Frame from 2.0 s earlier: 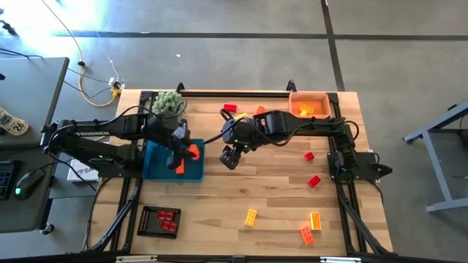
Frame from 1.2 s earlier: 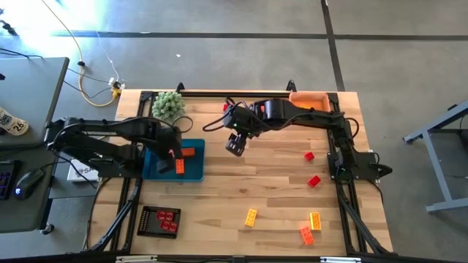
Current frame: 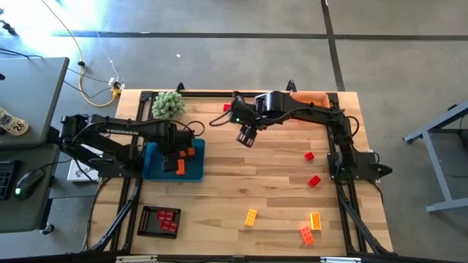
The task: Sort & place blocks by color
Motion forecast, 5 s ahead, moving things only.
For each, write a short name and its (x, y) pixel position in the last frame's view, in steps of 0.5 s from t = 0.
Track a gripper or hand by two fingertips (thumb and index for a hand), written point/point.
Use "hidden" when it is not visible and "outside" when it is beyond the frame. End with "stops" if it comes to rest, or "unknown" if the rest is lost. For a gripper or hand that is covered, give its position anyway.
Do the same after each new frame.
hand on the right: outside outside outside (269, 252)/(262, 238) (264, 250)/(256, 237) (258, 254)/(251, 242) (257, 257)/(254, 247) (259, 260)/(259, 252) outside outside outside
robot's right gripper: (247, 129)/(253, 119) (237, 111)/(244, 102) (242, 95)/(245, 85) (243, 104)/(242, 95) (244, 115)/(242, 107) (242, 123)/(239, 115) (242, 122)/(241, 116) (244, 121)/(244, 117) (250, 130)/(250, 126) (248, 138)/(248, 133) (248, 123)/(250, 118)

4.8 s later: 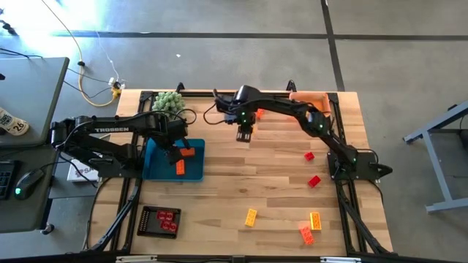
robot's left gripper: (170, 145)/(174, 153) (171, 144)/(175, 153) (173, 143)/(177, 152) (173, 143)/(178, 152) (173, 145)/(178, 154) (173, 144)/(178, 153) (173, 142)/(178, 150) (173, 142)/(178, 150) (178, 140)/(182, 149) (180, 140)/(184, 148) (182, 139)/(187, 147)
robot's right gripper: (247, 132)/(248, 127) (252, 113)/(254, 108) (278, 116)/(280, 111) (292, 106)/(296, 103) (301, 102)/(306, 99) (301, 106)/(310, 102) (296, 113)/(305, 110) (296, 129)/(306, 125) (306, 158)/(315, 153) (307, 162)/(316, 156) (307, 158)/(316, 153)

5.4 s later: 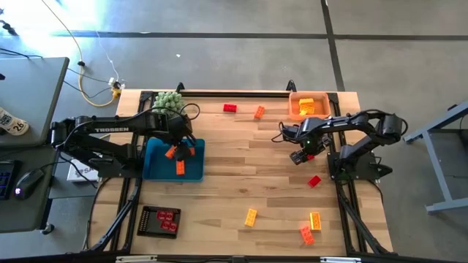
small red brick: (309, 156) (305, 155) (288, 150) (271, 146) (256, 144) (250, 149) (243, 155) (241, 153) (240, 150) (240, 148) (236, 148)
robot's left gripper: (183, 139)/(187, 147) (183, 139)/(187, 147) (183, 139)/(187, 147) (183, 139)/(187, 147) (195, 142)/(198, 151) (214, 151)/(214, 160) (226, 151)/(225, 160) (228, 150)/(228, 153) (233, 145)/(233, 145) (238, 146)/(239, 145) (238, 144)/(239, 143)
robot's right gripper: (306, 161)/(314, 155) (306, 160)/(310, 157) (287, 154)/(291, 152) (267, 143)/(271, 140) (253, 149)/(256, 146) (248, 154)/(250, 150) (241, 162)/(242, 157) (239, 160)/(239, 154) (238, 154)/(238, 147) (238, 153)/(238, 146) (235, 152)/(235, 145)

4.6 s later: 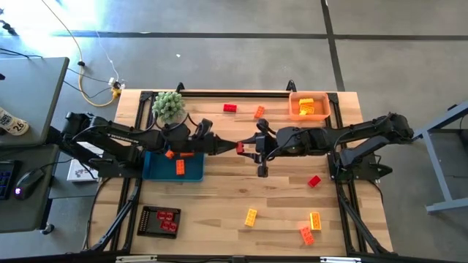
small red brick: (240, 148) (235, 148) (235, 143) (236, 144) (224, 161) (212, 177) hidden hidden hidden hidden hidden
robot's left gripper: (238, 145)/(239, 145) (239, 144)/(239, 143) (239, 146)/(239, 145) (238, 147)/(238, 148) (235, 153)/(236, 155) (216, 176)/(218, 179) (187, 203)/(189, 206) (162, 214)/(165, 217) (156, 217)/(160, 222) (155, 217)/(159, 223) (154, 218)/(159, 226)
robot's right gripper: (238, 153)/(238, 146) (234, 152)/(234, 145) (233, 148)/(234, 141) (233, 150)/(234, 141) (235, 156)/(237, 142) (240, 150)/(242, 137) (241, 143)/(244, 130) (242, 137)/(246, 124) (242, 136)/(246, 123) (242, 136)/(246, 123) (245, 140)/(250, 129)

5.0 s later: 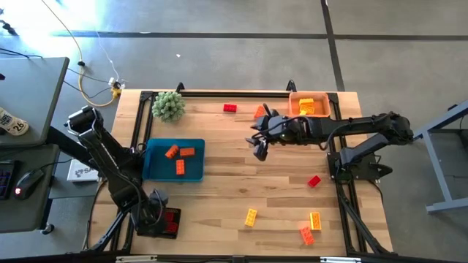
robot's left gripper: (154, 218)/(159, 226) (159, 216)/(163, 224) (181, 192)/(185, 200) (202, 171)/(205, 178) (208, 162)/(211, 169) (208, 161)/(211, 167) (212, 159)/(215, 166) stops
robot's right gripper: (245, 140)/(250, 129) (256, 163)/(259, 153) (266, 177)/(271, 169) (286, 182)/(295, 176) (296, 186)/(306, 181) (310, 188)/(322, 186) (310, 205)/(322, 204) (310, 217)/(321, 216) (310, 221)/(322, 219) (312, 222)/(318, 221) (310, 221)/(316, 220)

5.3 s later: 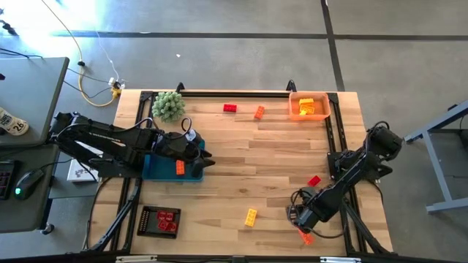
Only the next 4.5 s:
robot's left gripper: (212, 156)/(215, 163) (213, 156)/(215, 164) (213, 157)/(214, 166) (213, 157)/(214, 166) (214, 155)/(216, 164) (215, 140)/(218, 148) (213, 129)/(217, 136) (211, 123)/(215, 129) (206, 112)/(212, 116) (205, 109)/(212, 113)
robot's right gripper: (301, 215)/(306, 214) (282, 201)/(287, 201) (266, 188)/(271, 188) (260, 181)/(265, 181) (257, 172)/(262, 171) (250, 155)/(254, 154) (249, 138)/(253, 136) (266, 116)/(270, 114) (293, 103)/(298, 101) (304, 101)/(309, 99)

